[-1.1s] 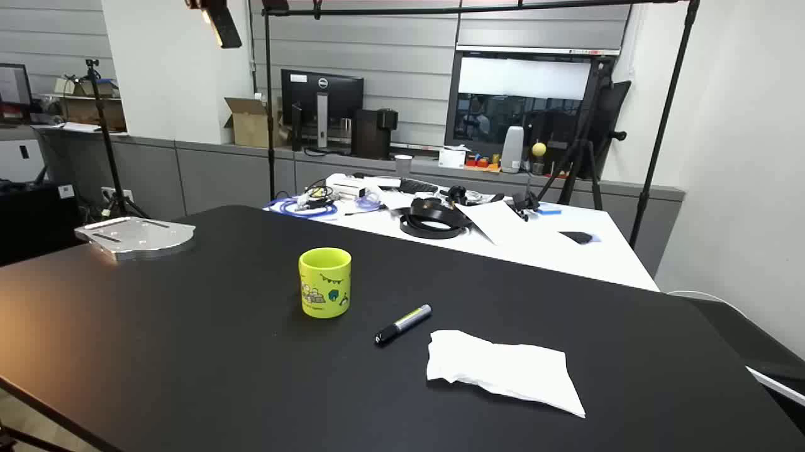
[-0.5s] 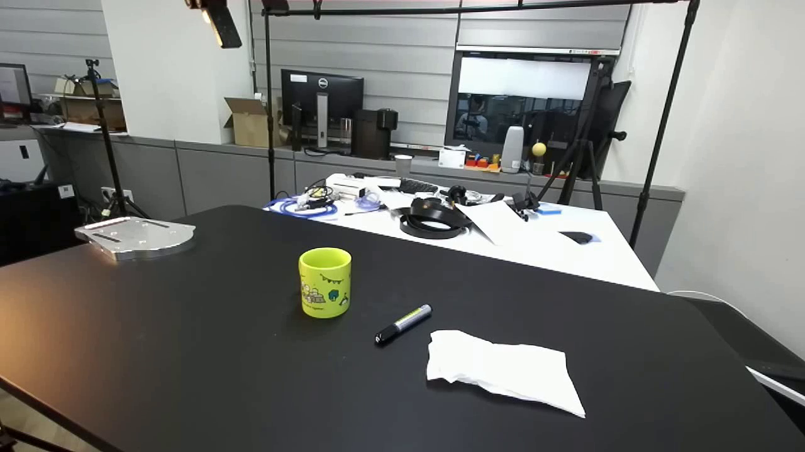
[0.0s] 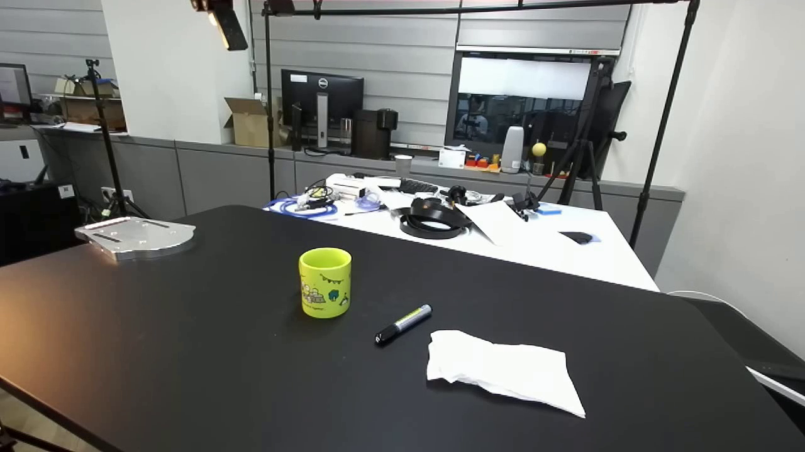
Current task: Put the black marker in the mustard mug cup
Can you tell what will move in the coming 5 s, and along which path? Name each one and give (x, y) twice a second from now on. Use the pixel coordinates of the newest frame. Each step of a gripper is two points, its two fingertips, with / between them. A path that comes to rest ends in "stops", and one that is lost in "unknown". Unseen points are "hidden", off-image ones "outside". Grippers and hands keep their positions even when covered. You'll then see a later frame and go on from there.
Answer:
gripper: (285, 12)/(242, 45) (370, 104)/(319, 115) (407, 160)/(354, 162) (439, 182)/(388, 180) (439, 243)/(390, 236) (433, 254)/(387, 247) (413, 288)/(374, 274) (417, 310)/(384, 287) (426, 327)/(393, 301) (419, 332)/(389, 308) (409, 332)/(396, 321)

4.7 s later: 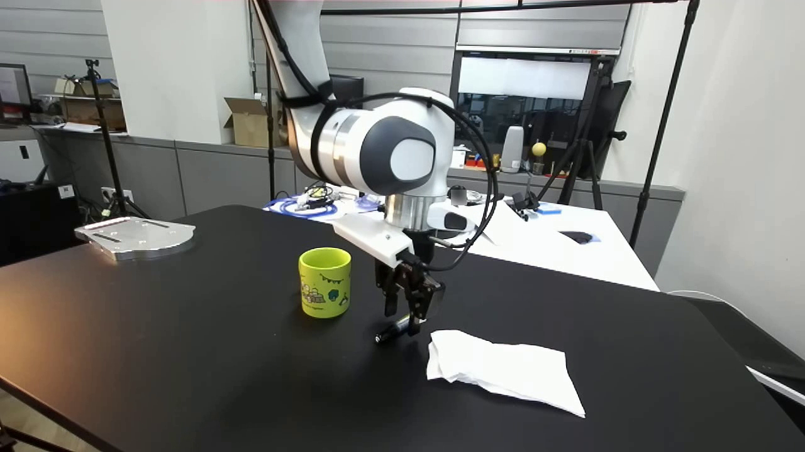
black and gray marker: (401, 325) (401, 305) (401, 286) (379, 257) (307, 209) (267, 195) (268, 200) (284, 209) (299, 217) (303, 232) (315, 260)
gripper: (414, 333)/(392, 315) (407, 330)/(399, 324) (410, 317)/(402, 312) (385, 261)/(376, 258) (298, 210)/(290, 207) (277, 197)/(268, 193) (258, 198)/(251, 191) (287, 204)/(281, 197) (300, 221)/(294, 214) (304, 235)/(299, 228) (306, 244)/(300, 236)

